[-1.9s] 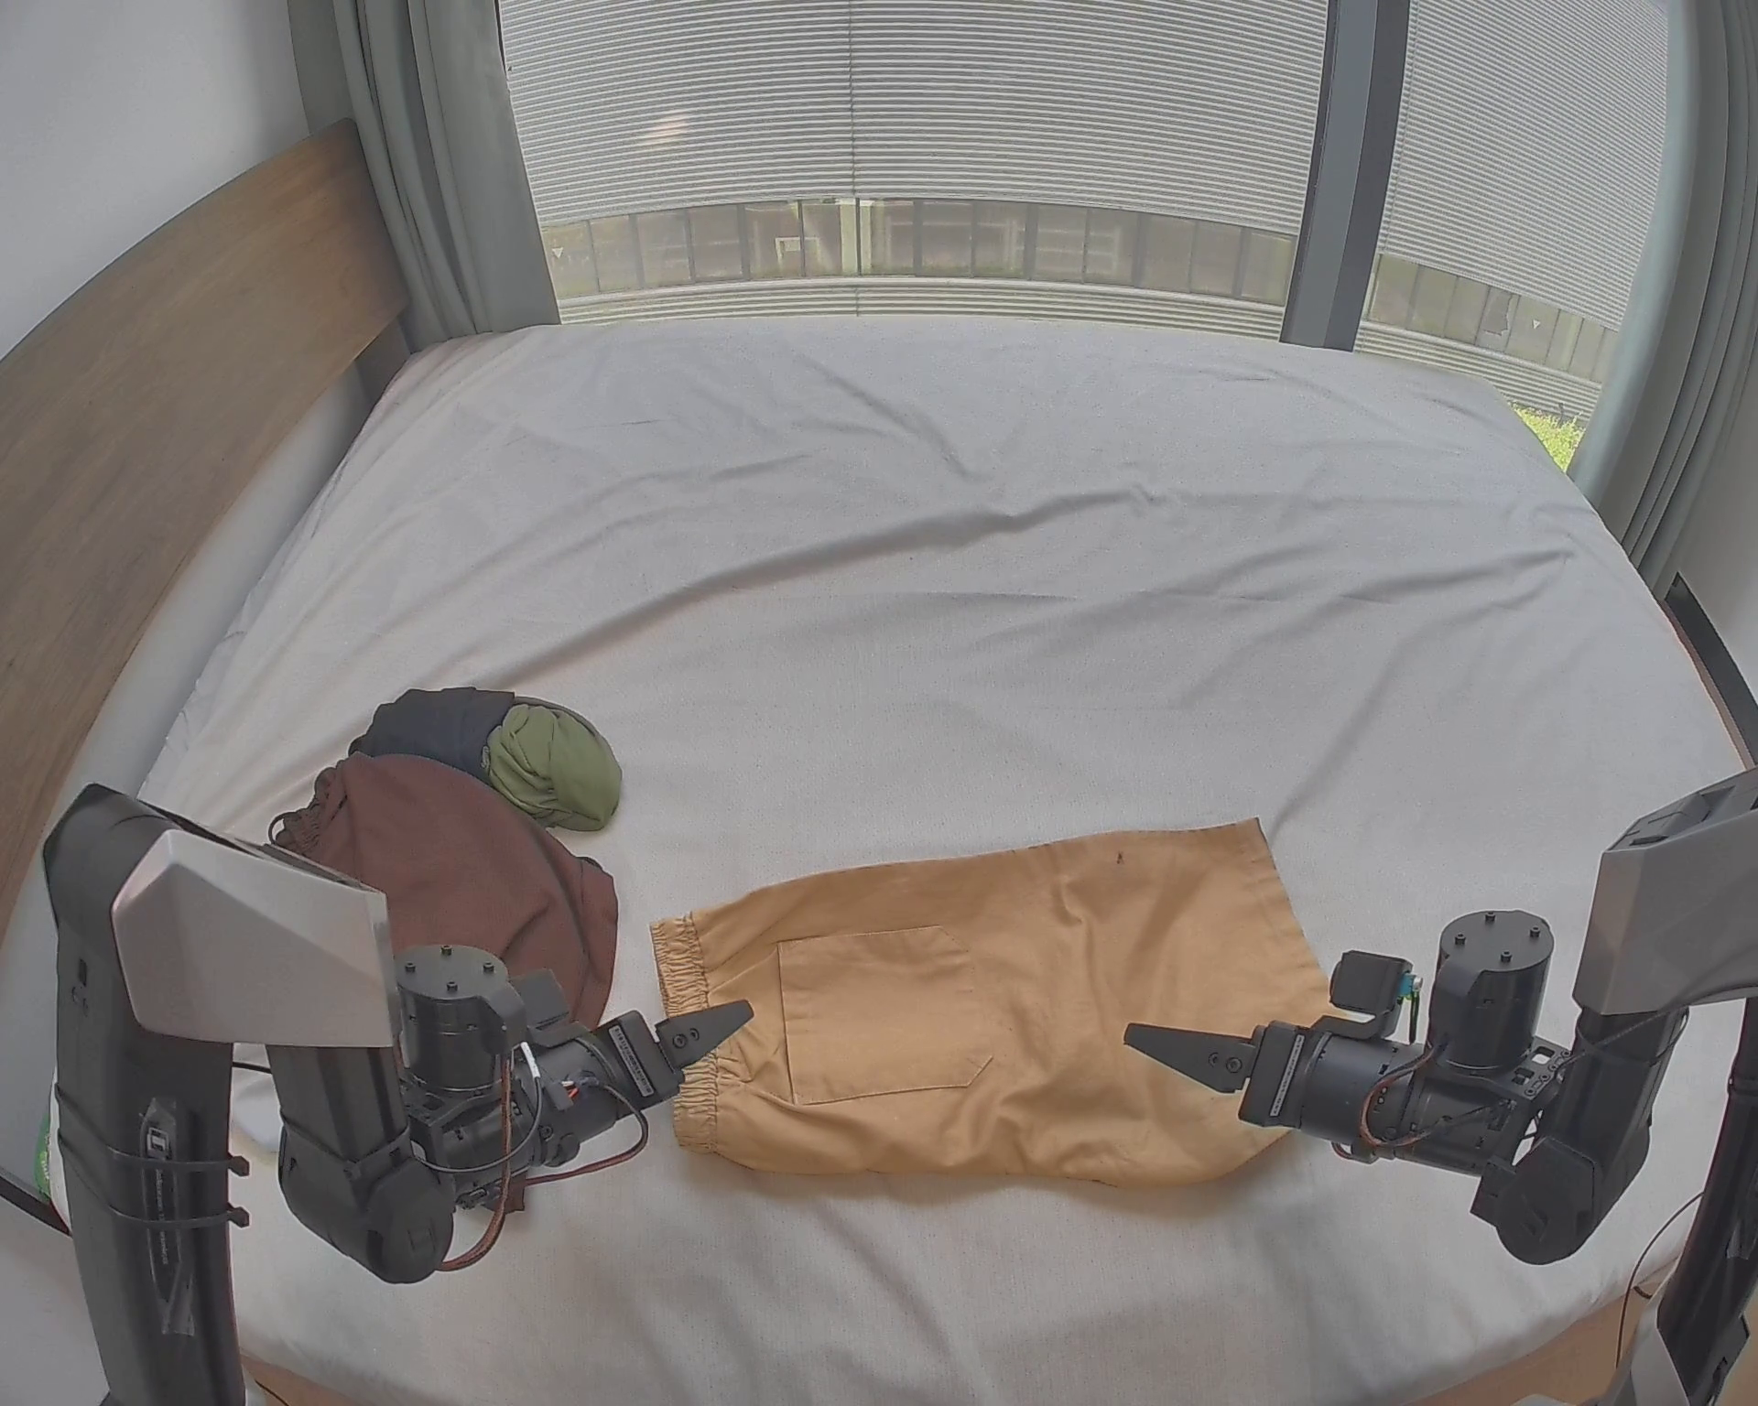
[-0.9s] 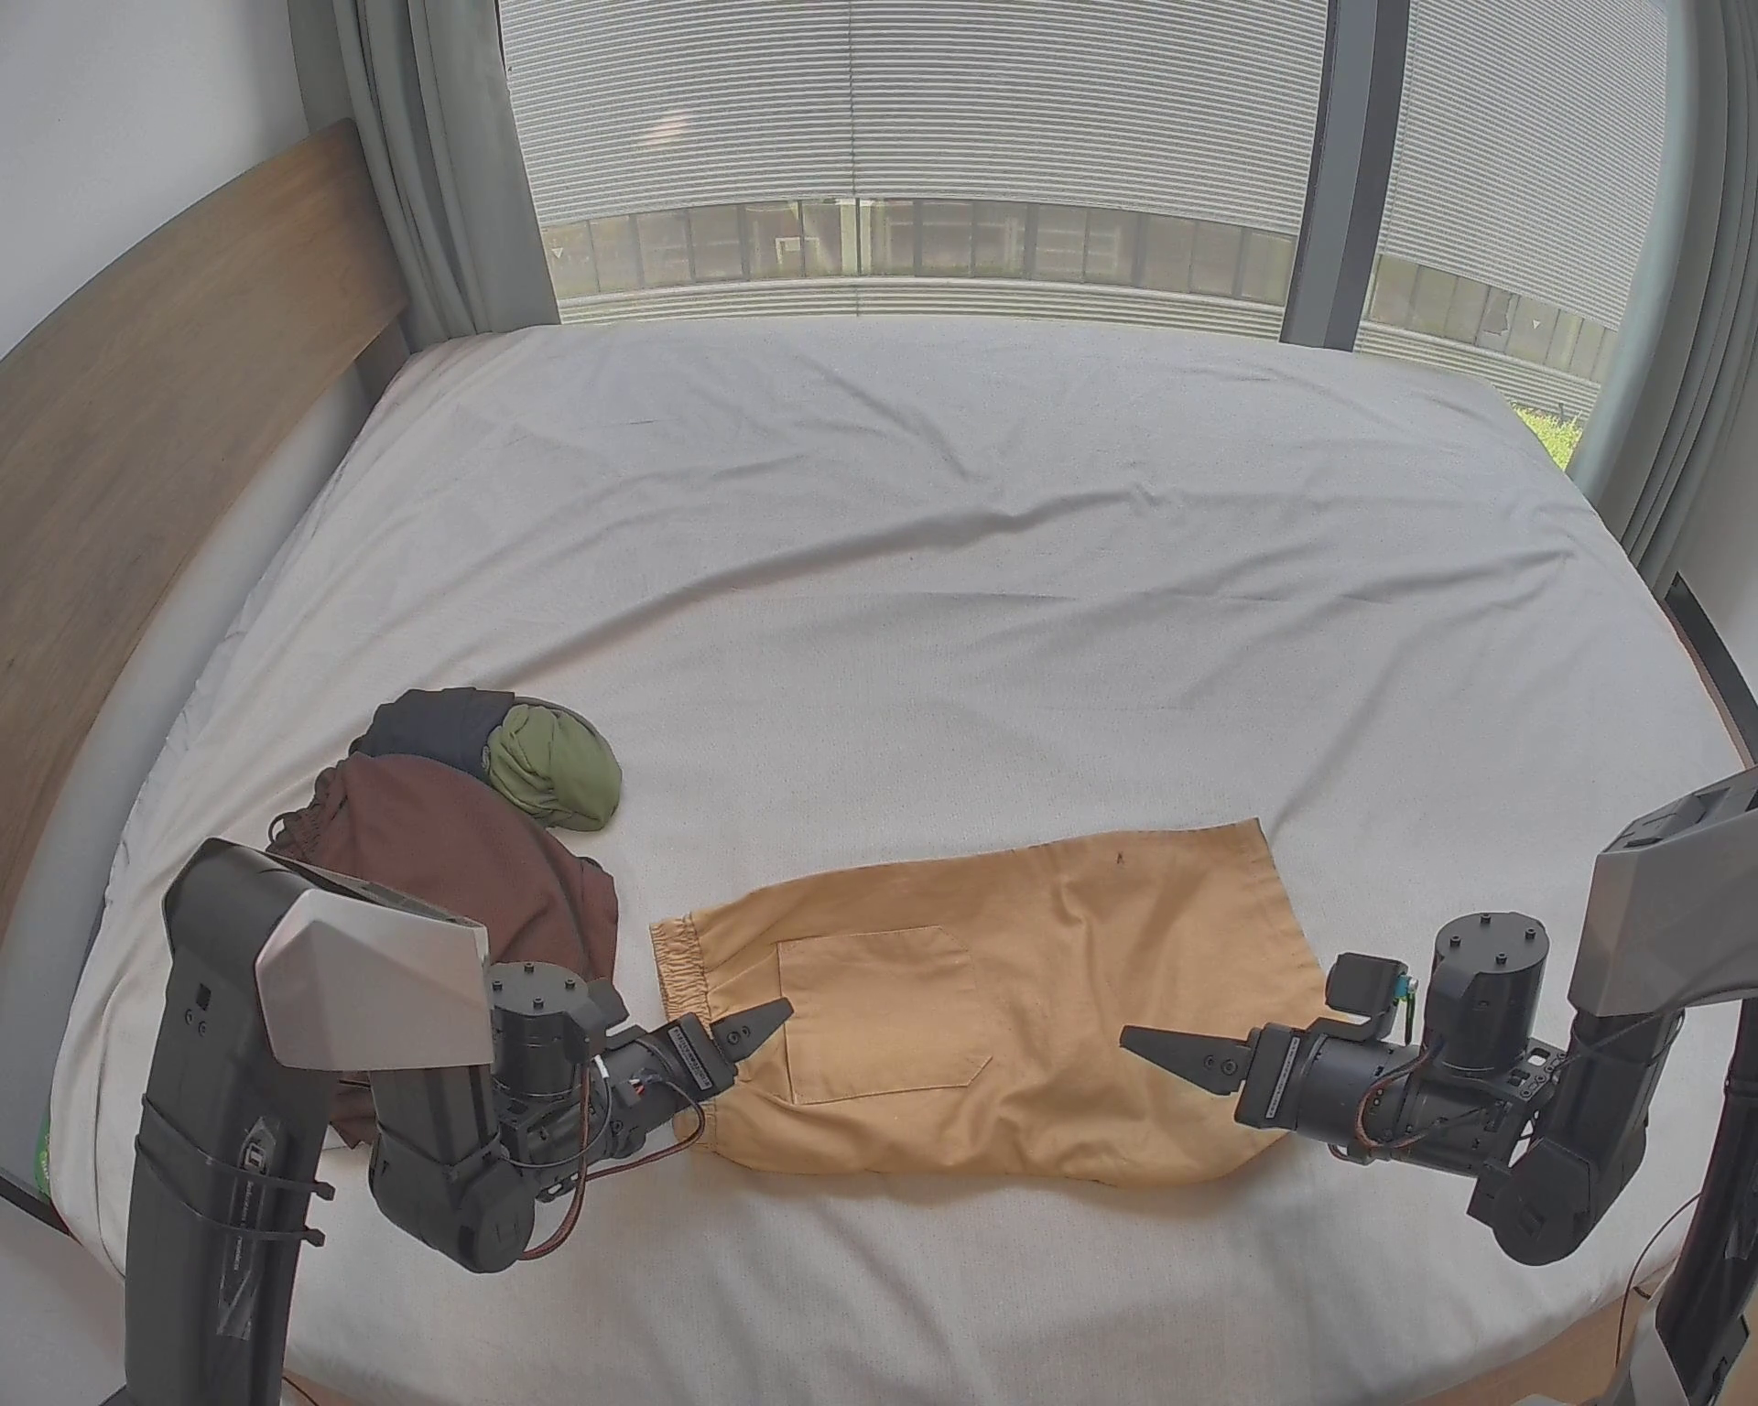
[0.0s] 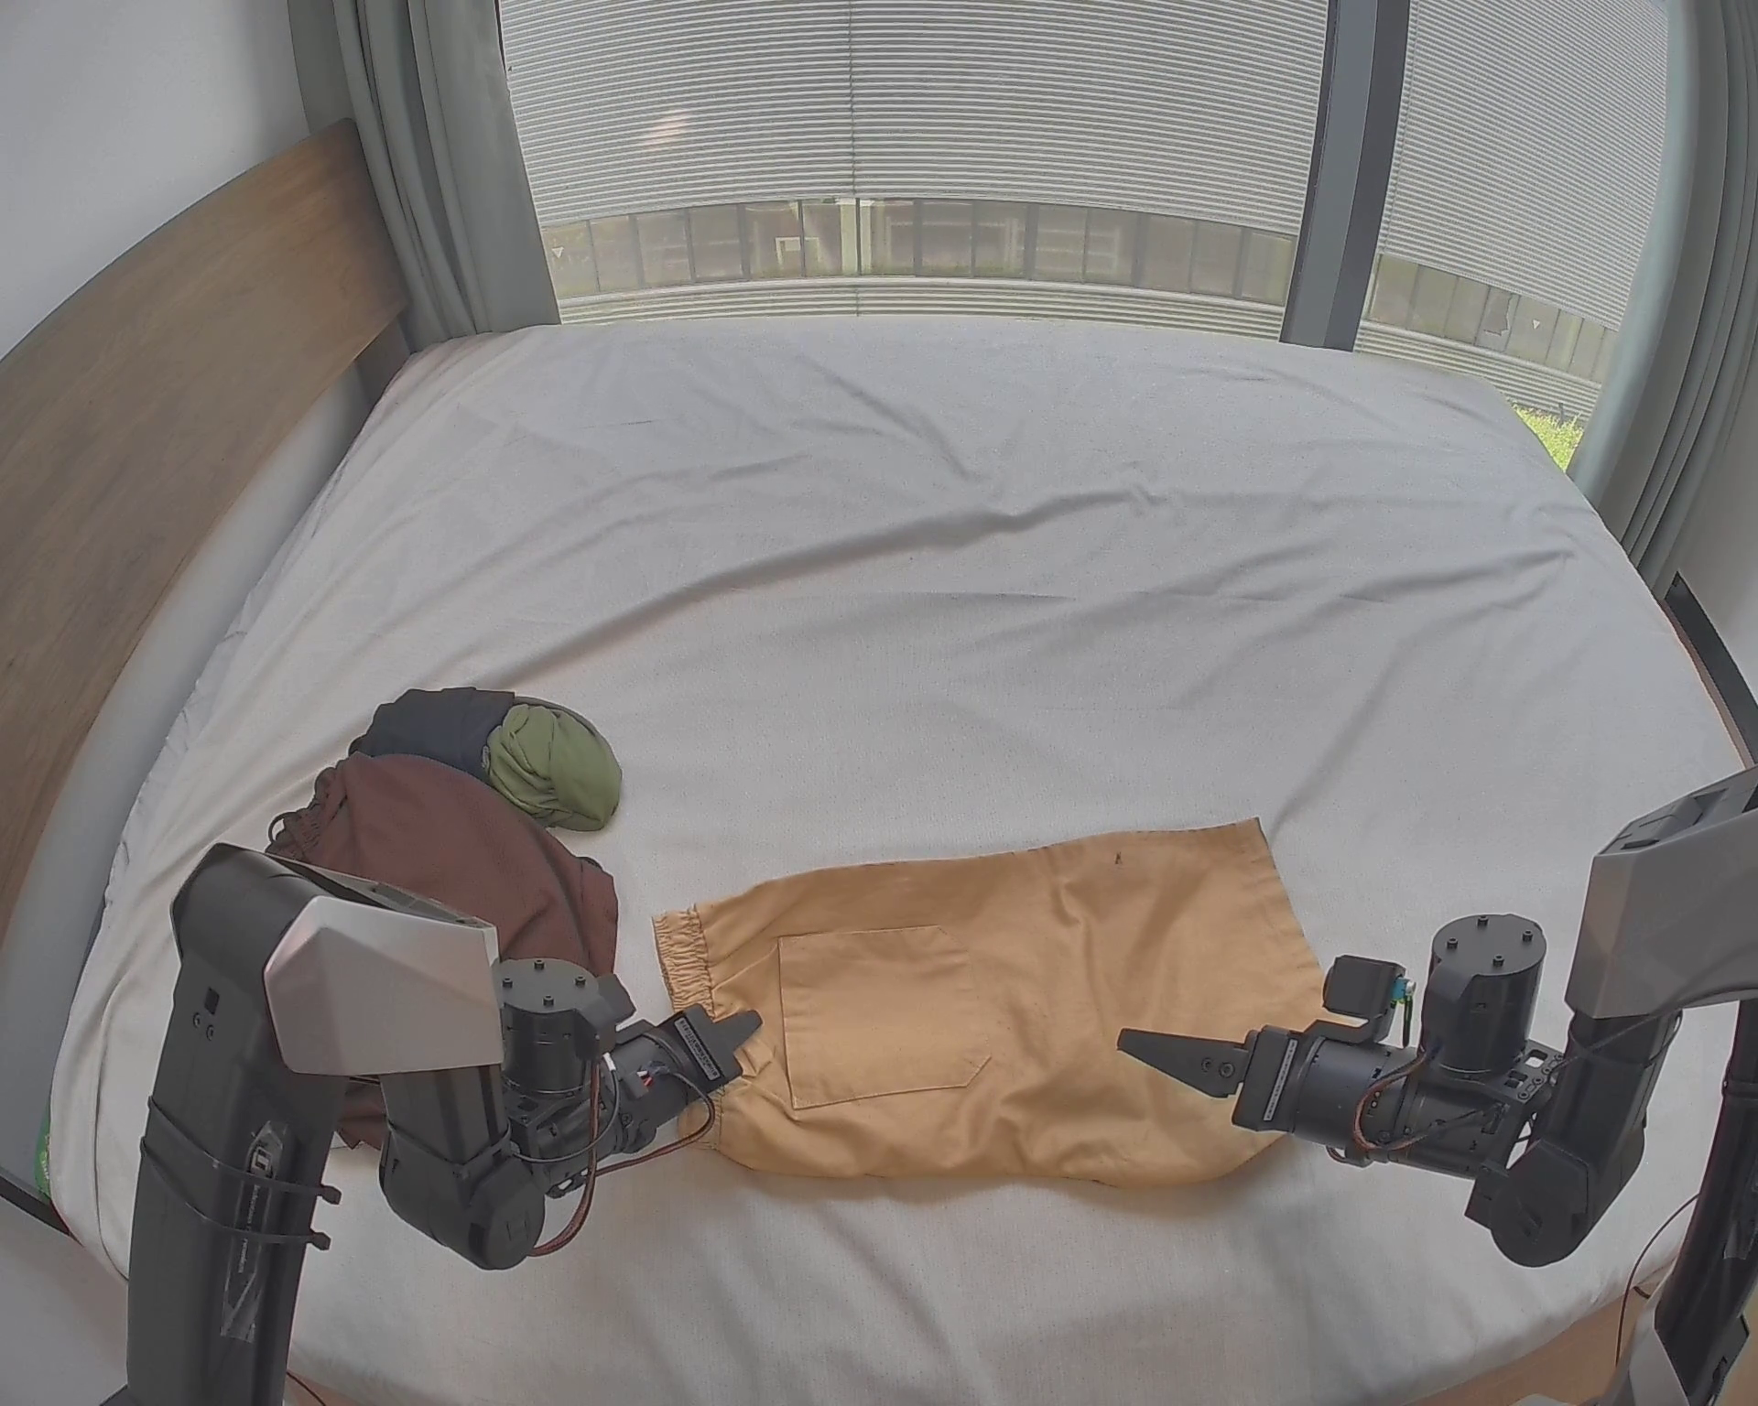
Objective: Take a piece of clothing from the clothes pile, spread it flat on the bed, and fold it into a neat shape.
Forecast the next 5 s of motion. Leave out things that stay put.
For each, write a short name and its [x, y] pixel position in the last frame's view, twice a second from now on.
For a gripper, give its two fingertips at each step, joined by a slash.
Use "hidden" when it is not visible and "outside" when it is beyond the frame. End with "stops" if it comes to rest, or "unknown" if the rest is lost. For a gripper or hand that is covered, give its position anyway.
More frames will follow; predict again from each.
tan shorts: [1005, 1016] [971, 1020] [937, 1023] [903, 1031] [880, 1040] [899, 1034] [918, 1029] [948, 1027] [982, 1027] [1002, 1027] [1027, 1025]
robot's left gripper: [746, 1020]/[755, 1015] [724, 1004]/[734, 998] [676, 1006]/[687, 1001] [618, 1011]/[628, 1007] [590, 1023]/[601, 1019] [609, 1030]/[622, 1027] [665, 964]/[679, 961] [749, 946]/[764, 942] [834, 930]/[849, 925] [890, 919]/[906, 914] [976, 911]/[992, 906]
robot's right gripper: [1127, 1032]/[1203, 1044] [1128, 1037]/[1204, 1049] [1128, 1038]/[1204, 1050] [1123, 1045]/[1199, 1057] [1120, 1054]/[1197, 1065] [1119, 1055]/[1197, 1066] [1119, 1056]/[1196, 1067] [1120, 1054]/[1197, 1065] [1129, 1039]/[1205, 1053] [1151, 1006]/[1225, 1024] [1191, 952]/[1259, 979]

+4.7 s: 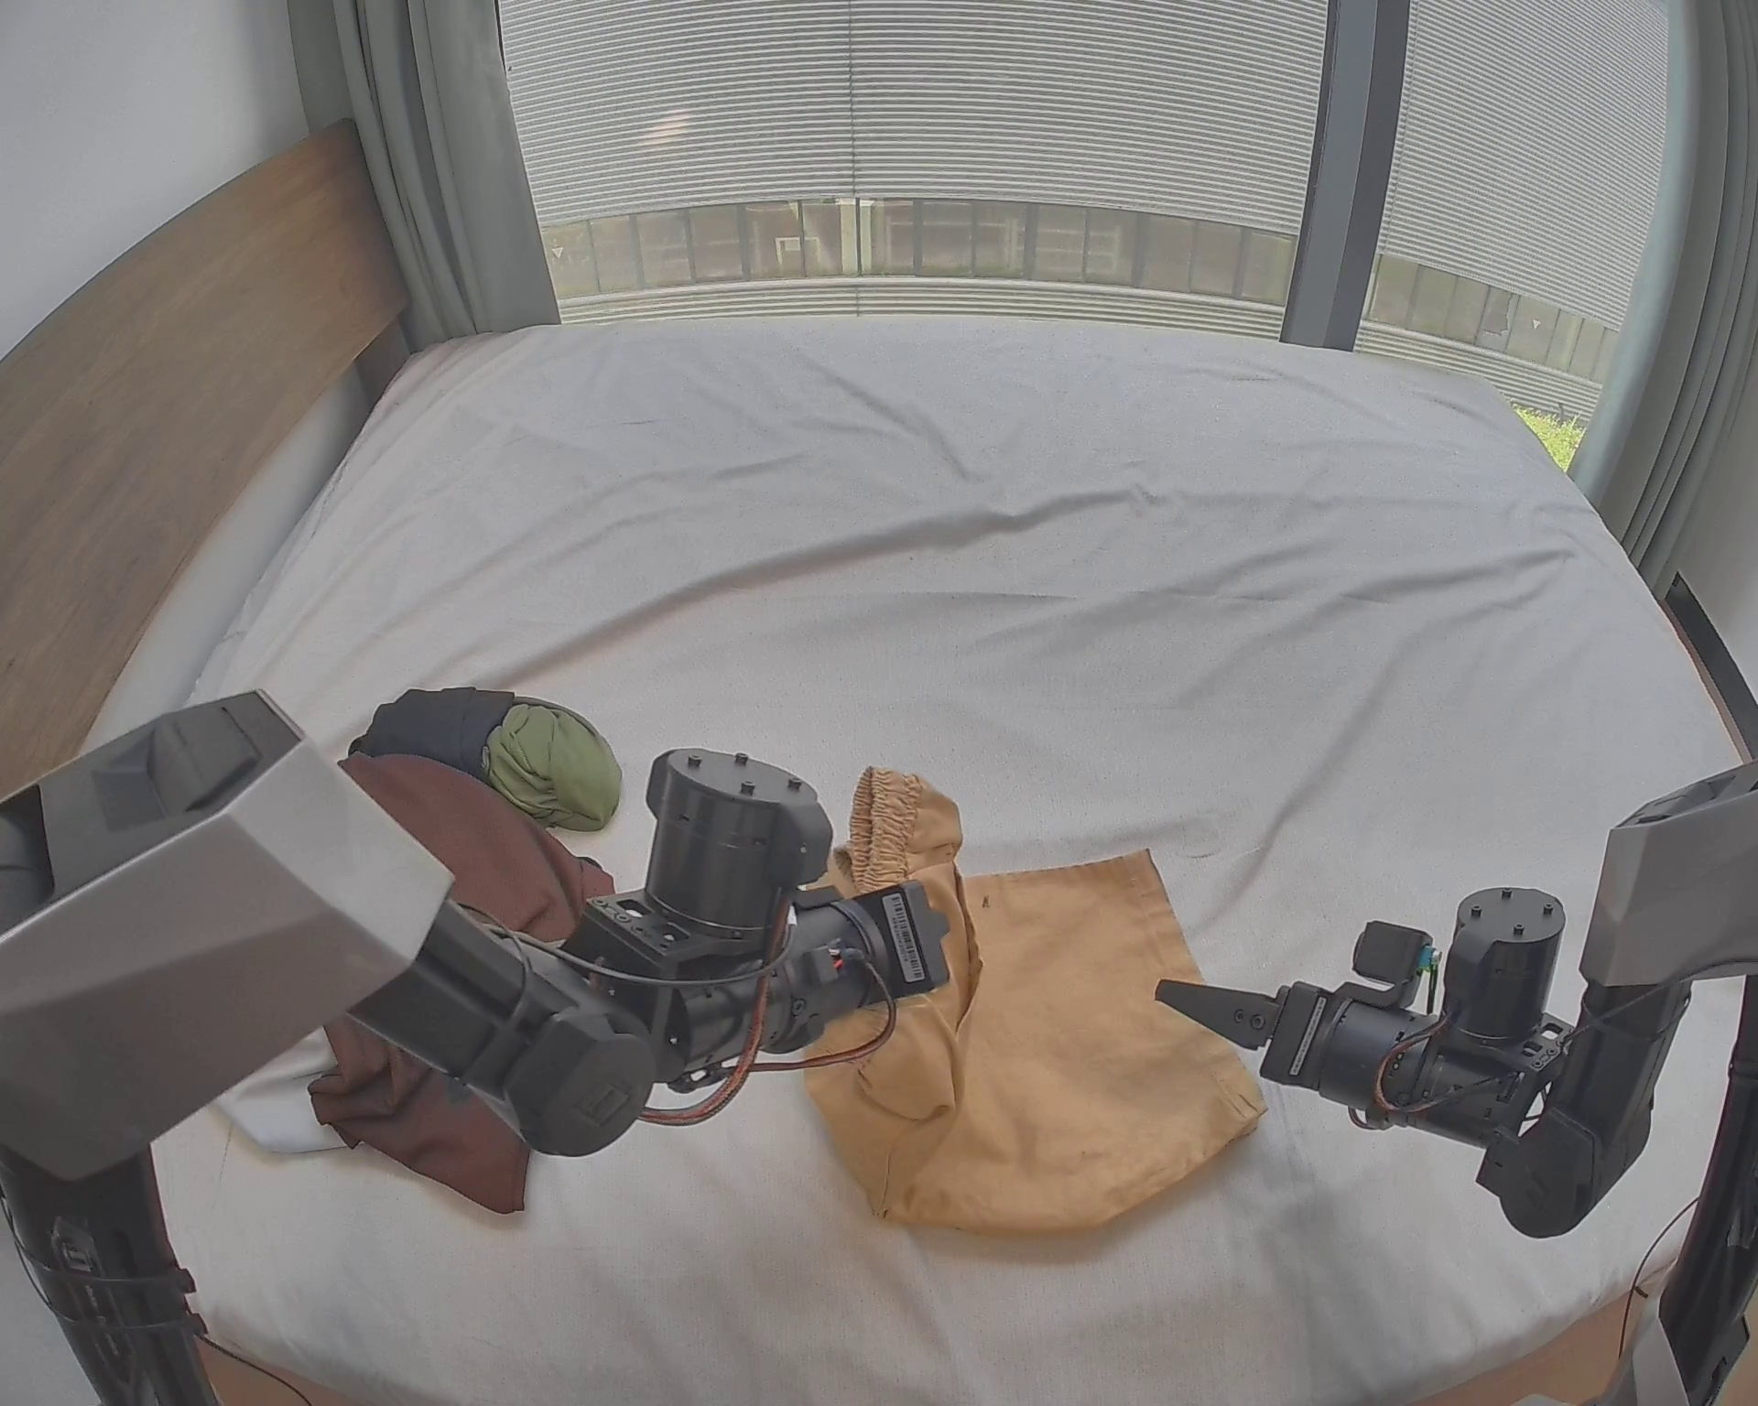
tan shorts: [1011, 1027] [1038, 1024] [1050, 1030] [1058, 1035] stops
robot's left gripper: [922, 920]/[938, 916] [1015, 909]/[1032, 906] [1090, 929]/[1106, 926] [1112, 954]/[1129, 951] [1064, 964]/[1200, 937] [959, 972]/[1100, 942] [727, 922]/[868, 881] [576, 933]/[696, 922] [510, 949]/[626, 981] [529, 1024]/[646, 1063] [545, 1036]/[662, 1077]
robot's right gripper: [1164, 985]/[1236, 1006] [1205, 932]/[1271, 965] [1228, 904]/[1290, 941] [1231, 900]/[1293, 938] [1231, 899]/[1293, 937] [1222, 911]/[1285, 948] [1203, 930]/[1269, 964] [1204, 950]/[1271, 981] [1210, 1015]/[1286, 1031] [1203, 1083]/[1279, 1100] [1161, 1070]/[1233, 1099]

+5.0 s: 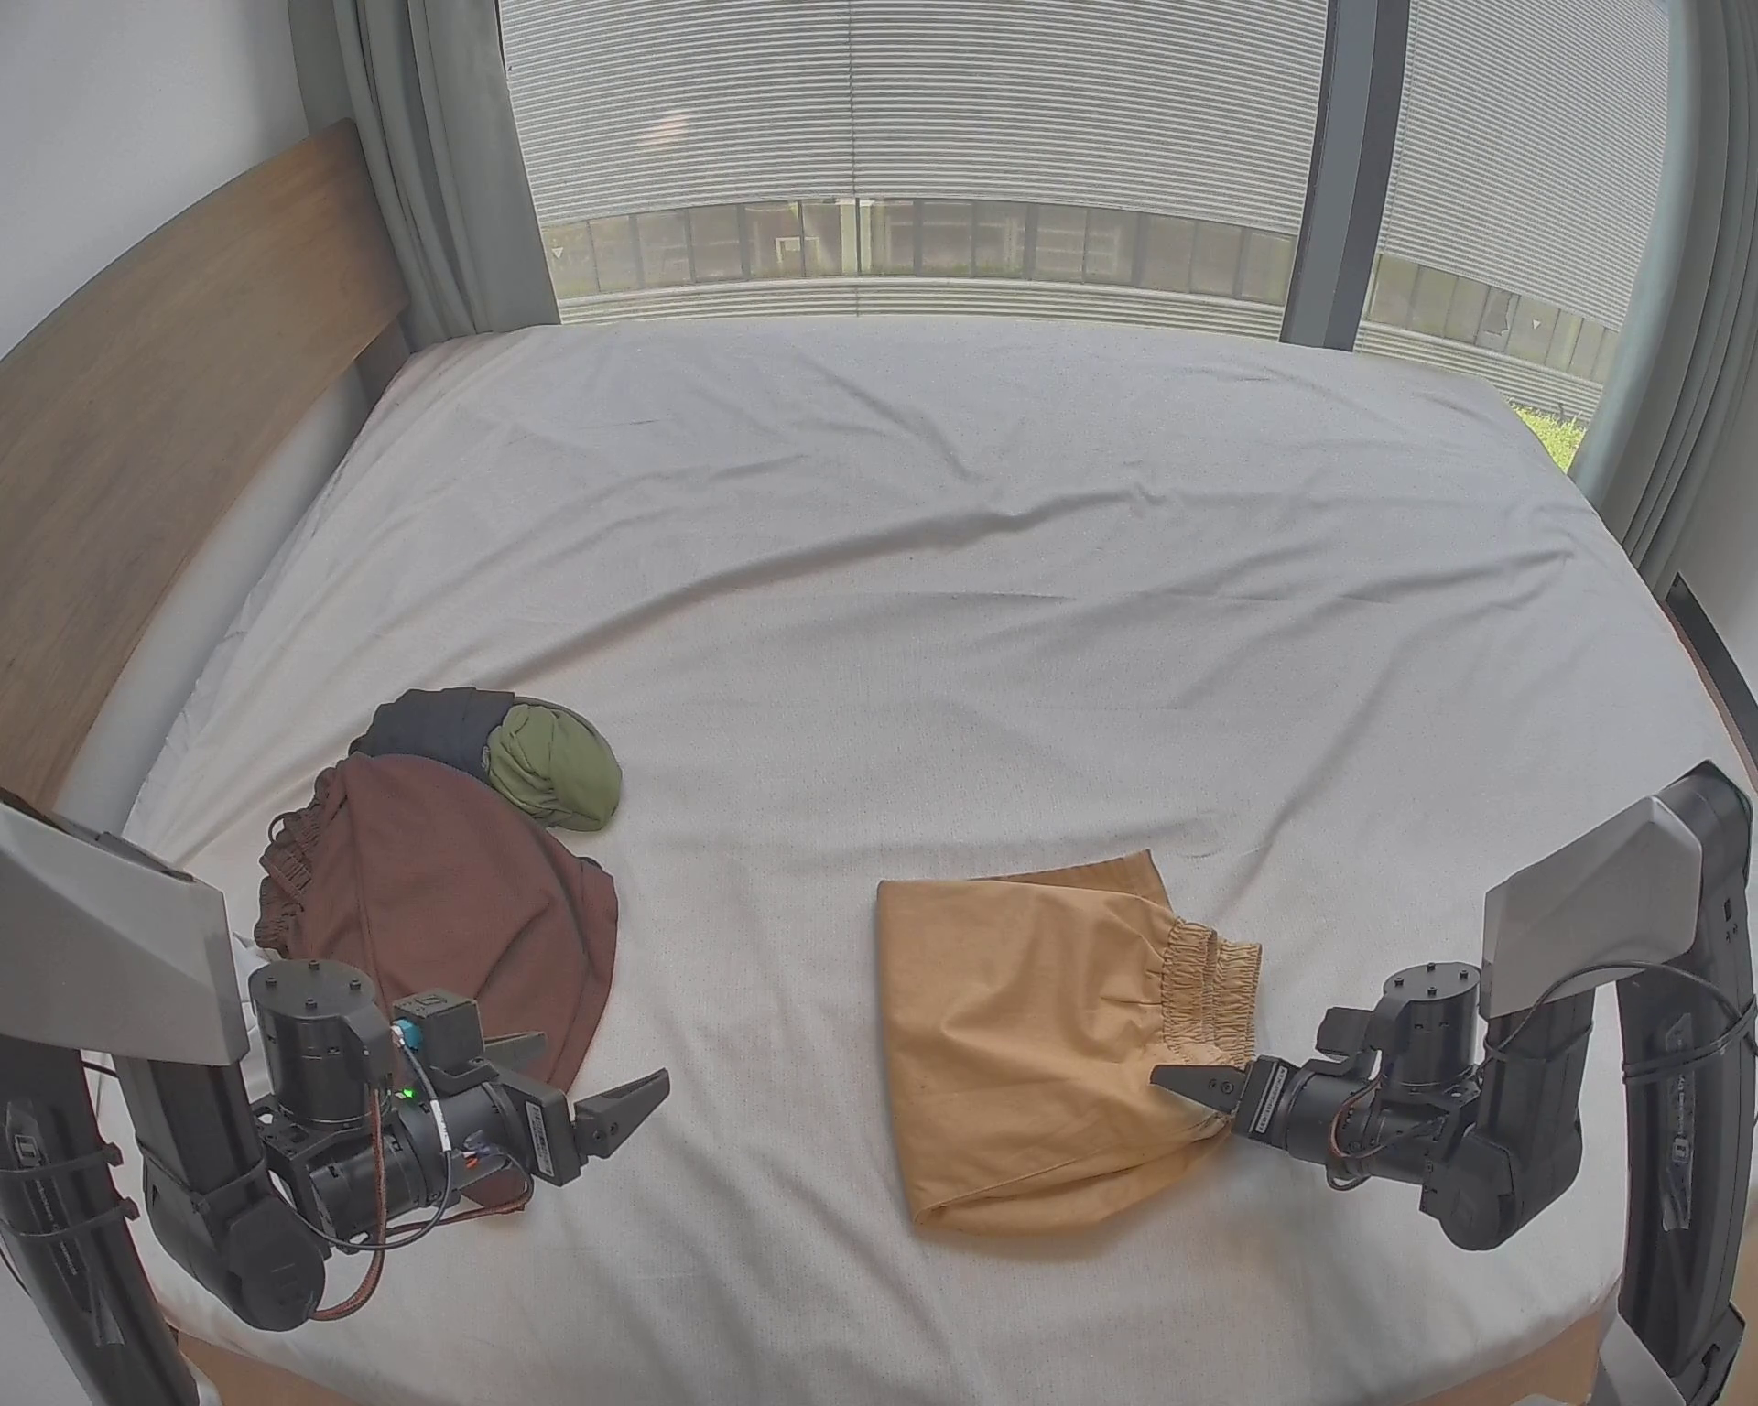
tan shorts: [1055, 1044] [1055, 1044] [1055, 1041] [1052, 991] [1048, 941] [1043, 882] [1027, 817] [1012, 762] [992, 741] [972, 720] [962, 702]
robot's right gripper: [1161, 1070]/[1233, 1099] [1131, 1071]/[1208, 1098] [1160, 1086]/[1176, 1092] [1147, 1036]/[1160, 1042] [1126, 907]/[1136, 915] [1103, 790]/[1110, 801] [1087, 716]/[1094, 729] [1072, 650]/[1080, 664] [1046, 617]/[1054, 632] [1015, 613]/[1024, 627] [1001, 589]/[1010, 603]

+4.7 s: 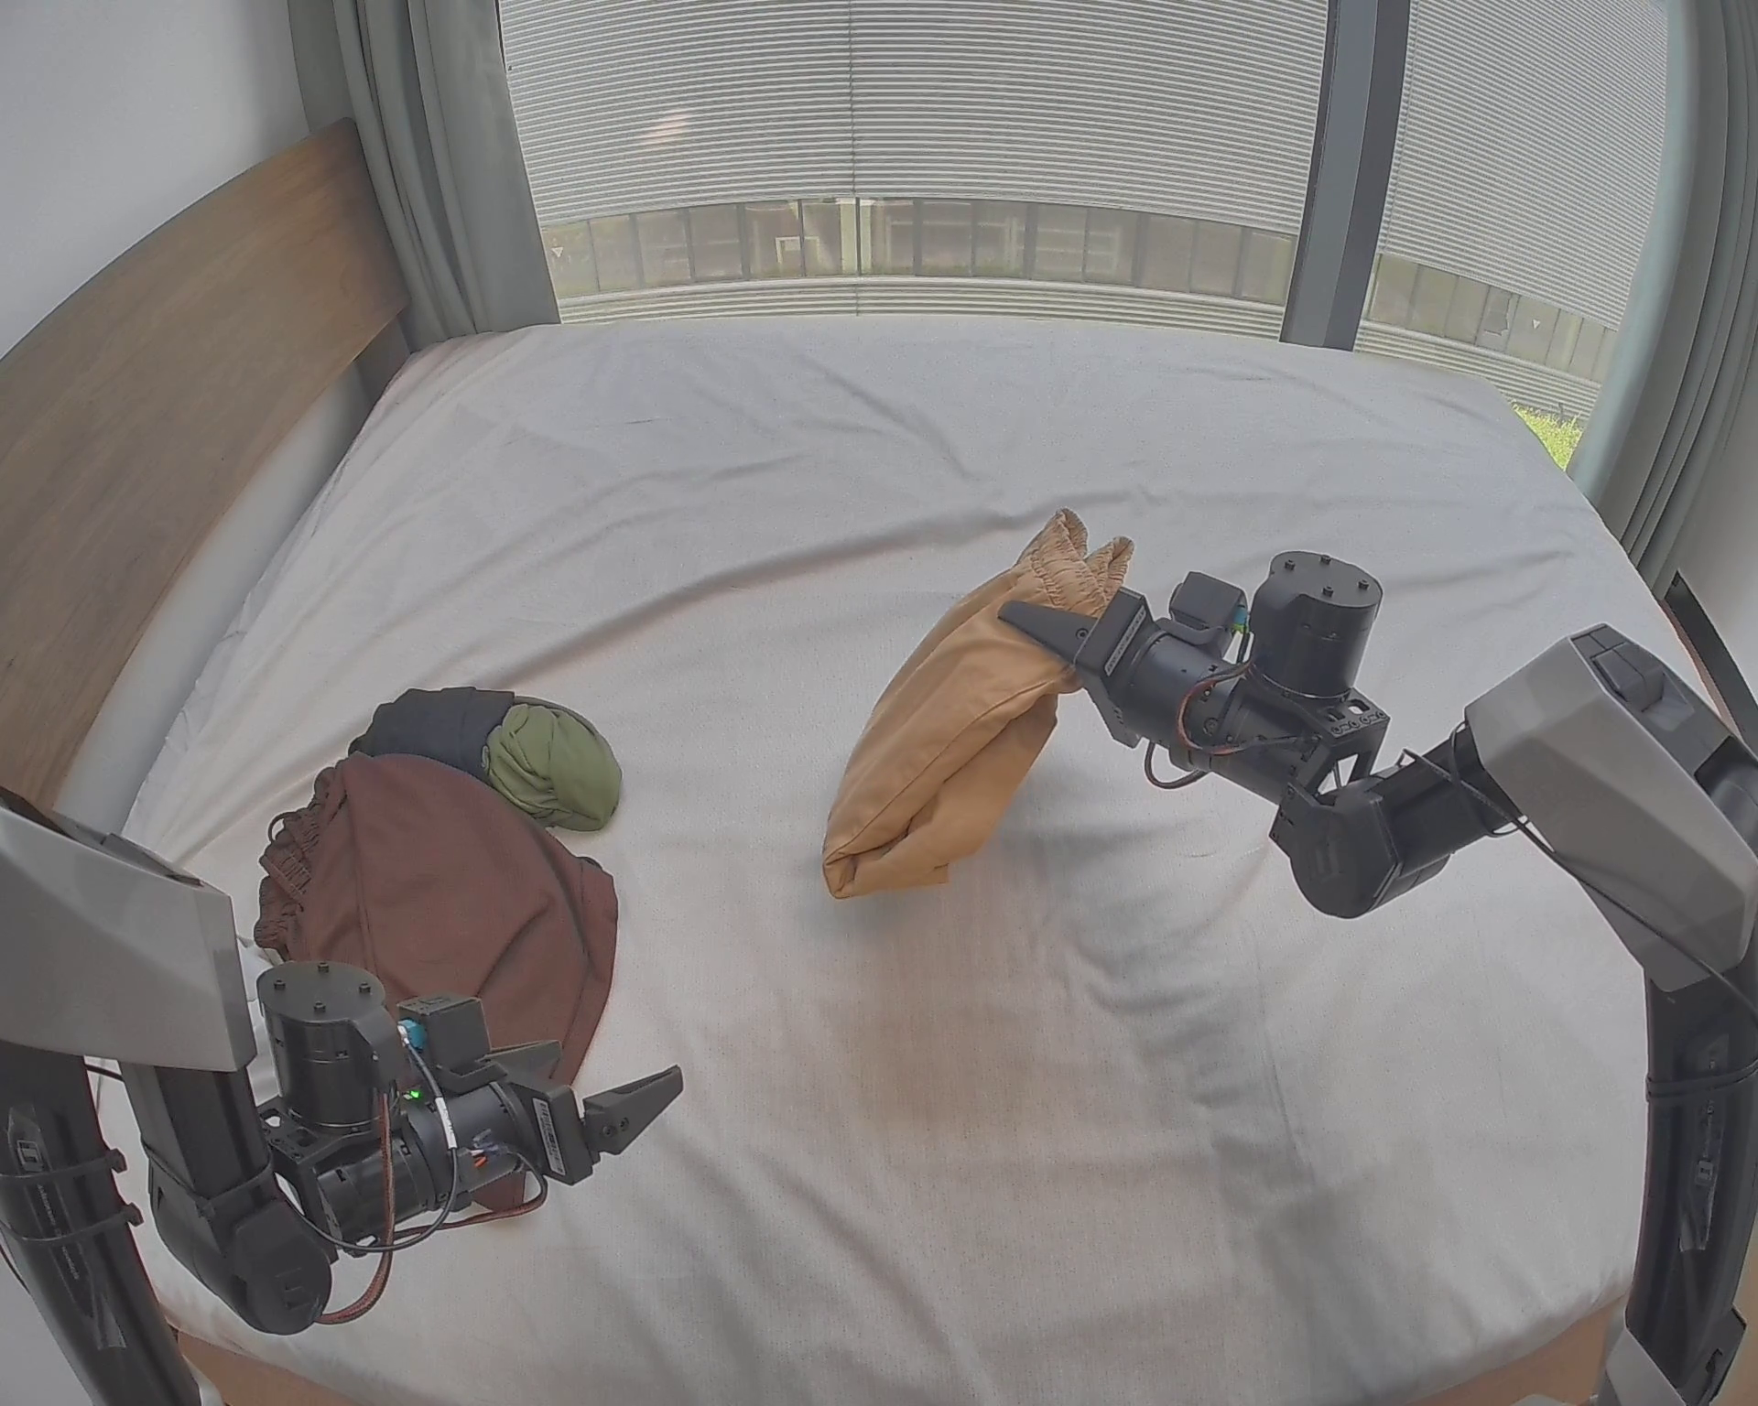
tan shorts: [964, 711] [961, 696] [958, 682] [960, 701] [972, 766] [982, 801] [992, 809] [1003, 816] stops
robot's left gripper: [559, 1044]/[675, 1074] [561, 1044]/[676, 1073] [561, 1044]/[676, 1073] [561, 1044]/[676, 1074] [564, 1046]/[679, 1077] [563, 1046]/[679, 1076] [564, 1043]/[679, 1074] [567, 1036]/[683, 1068] [566, 1028]/[682, 1059] [565, 1027]/[681, 1055] [566, 1014]/[681, 1037]
robot's right gripper: [1009, 609]/[1018, 623] [996, 574]/[1005, 588] [992, 548]/[1001, 562] [1014, 605]/[1023, 618] [1042, 707]/[1051, 719] [1054, 776]/[1063, 787] [1055, 787]/[1092, 828] [1141, 734]/[1190, 794] [1108, 668]/[1160, 730] [1037, 778]/[1096, 825] [1056, 772]/[1118, 820]

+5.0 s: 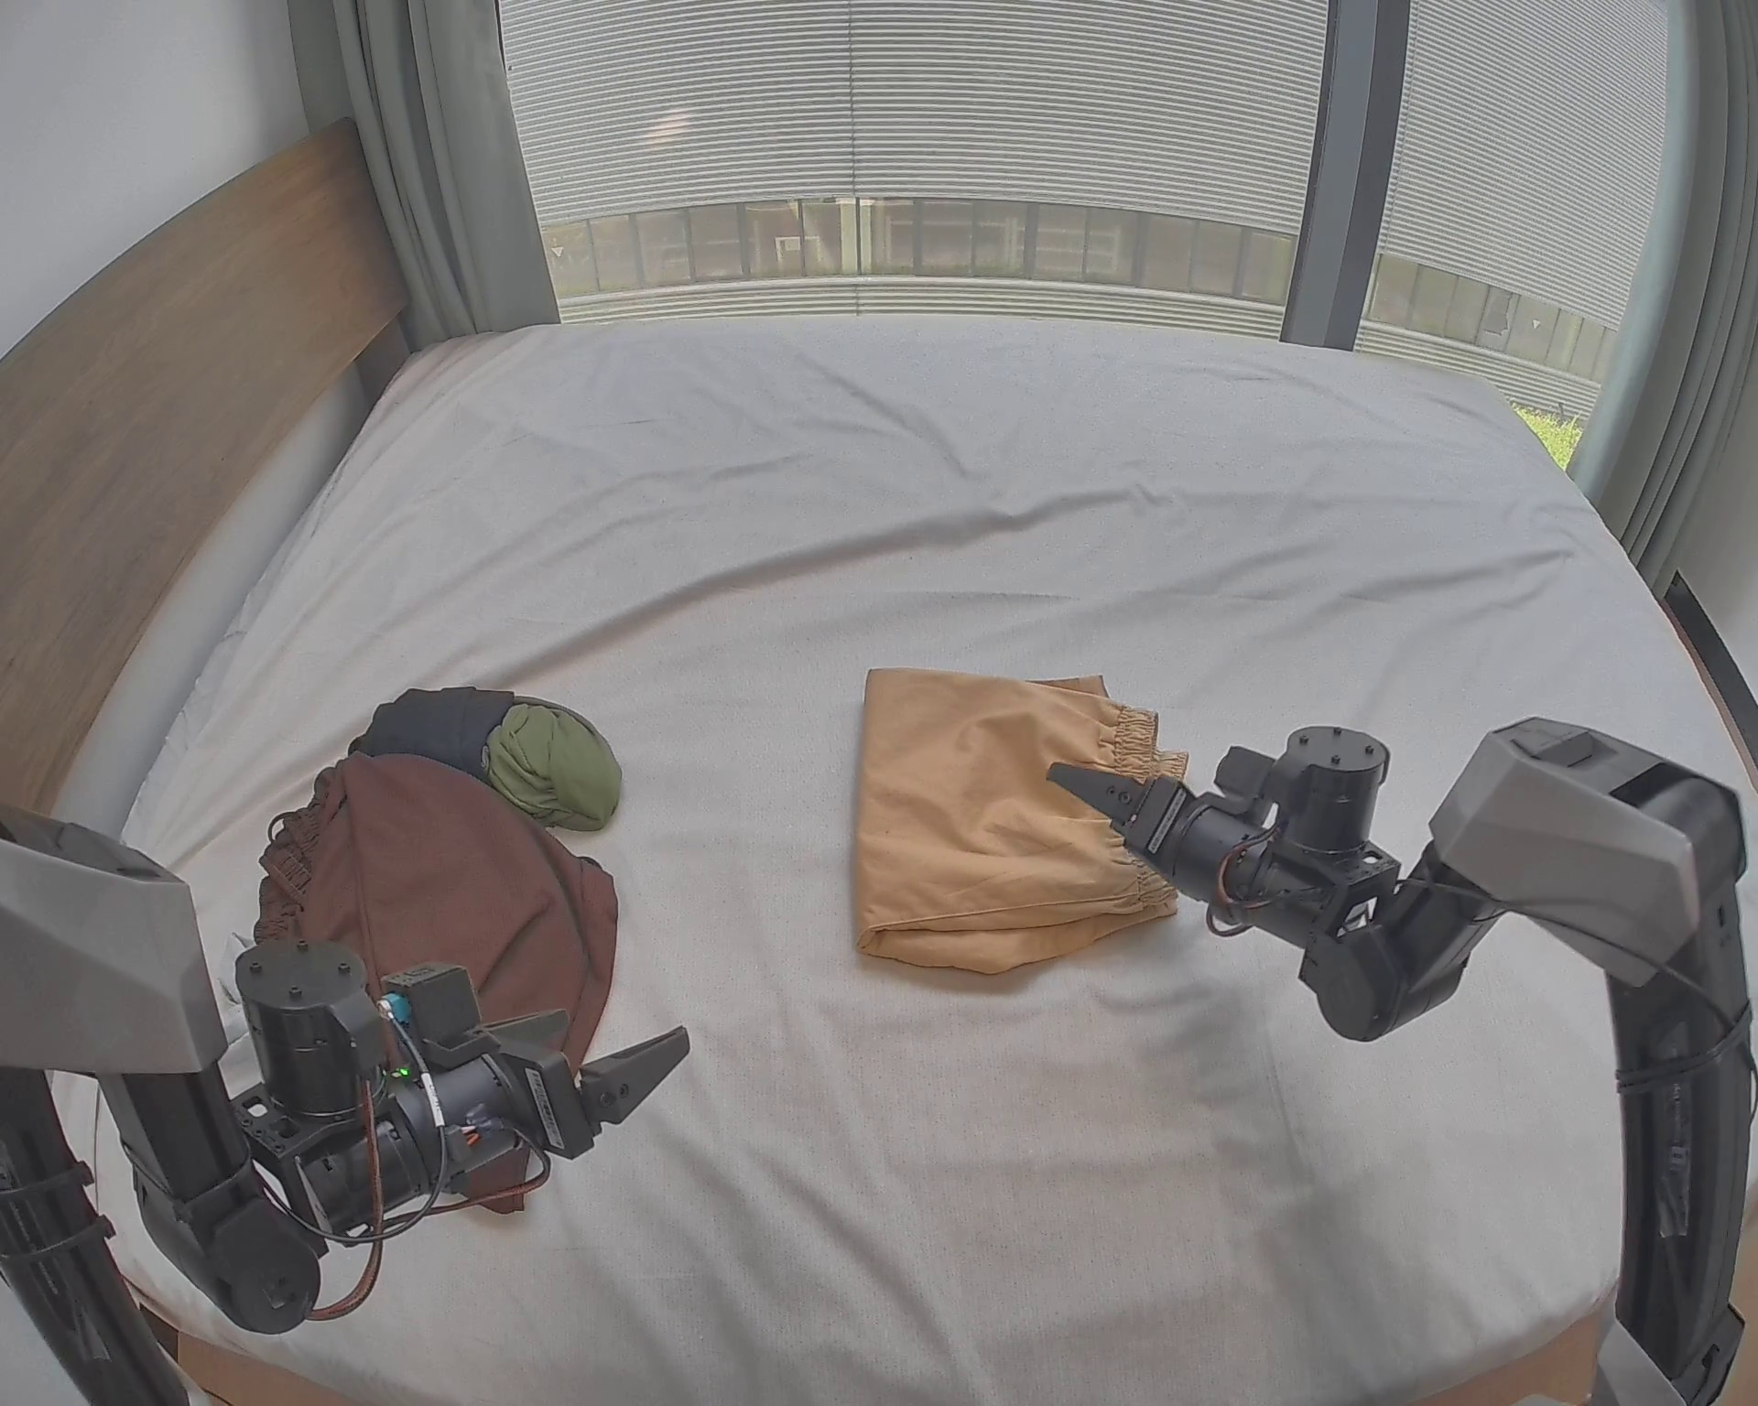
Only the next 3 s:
robot's left gripper: [566, 1014]/[681, 1037] [558, 963]/[681, 1006] [415, 993]/[532, 1072] [212, 1068]/[302, 1151] [132, 1171]/[246, 1258] [88, 1168]/[206, 1255] [73, 1173]/[196, 1242]
robot's right gripper: [1056, 772]/[1118, 820] [1229, 705]/[1296, 737] [1564, 770]/[1592, 756] [1749, 1061]/outside [1697, 1131]/outside [1700, 1130]/outside [1681, 1151]/outside

